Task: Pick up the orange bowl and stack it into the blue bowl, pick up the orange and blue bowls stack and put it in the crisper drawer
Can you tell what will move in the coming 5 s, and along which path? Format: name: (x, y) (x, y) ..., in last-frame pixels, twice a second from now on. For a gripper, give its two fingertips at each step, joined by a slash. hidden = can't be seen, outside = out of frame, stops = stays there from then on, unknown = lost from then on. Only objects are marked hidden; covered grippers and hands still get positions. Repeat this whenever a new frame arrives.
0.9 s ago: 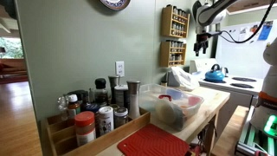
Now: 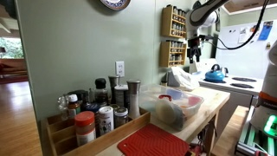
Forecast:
orange bowl: (194, 101) (194, 101) (194, 101) (194, 101) (194, 101) (194, 101) (193, 101) (192, 101) (186, 93) (178, 82) (176, 86)
gripper: (198, 62)/(192, 63) (197, 73)/(192, 73) (196, 73)/(191, 73) (197, 83)/(192, 84) (199, 91)/(195, 92) (198, 96)/(194, 98) (197, 100)/(195, 101) (196, 100)/(195, 100) (189, 93)/(189, 93) (181, 80)/(181, 80) (180, 85)/(180, 85)

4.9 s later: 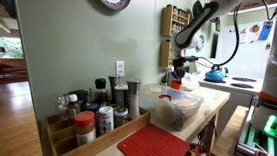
orange bowl: (176, 85) (175, 91) (176, 92) (176, 93) (176, 93) (176, 93) (176, 88) (174, 79) (168, 77) (161, 79) (156, 88)
blue bowl: (174, 94) (174, 94) (174, 94) (174, 94) (174, 94) (174, 94) (174, 89) (172, 80) (167, 78) (160, 80) (155, 90)
gripper: (180, 84)/(180, 84) (179, 89)/(179, 89) (180, 90)/(177, 91) (184, 87)/(175, 89) (185, 91)/(178, 92) (182, 94)/(181, 94) (180, 90)/(179, 90) (179, 75)/(179, 75) (173, 71)/(172, 71) (164, 79)/(164, 79) (160, 87)/(159, 87)

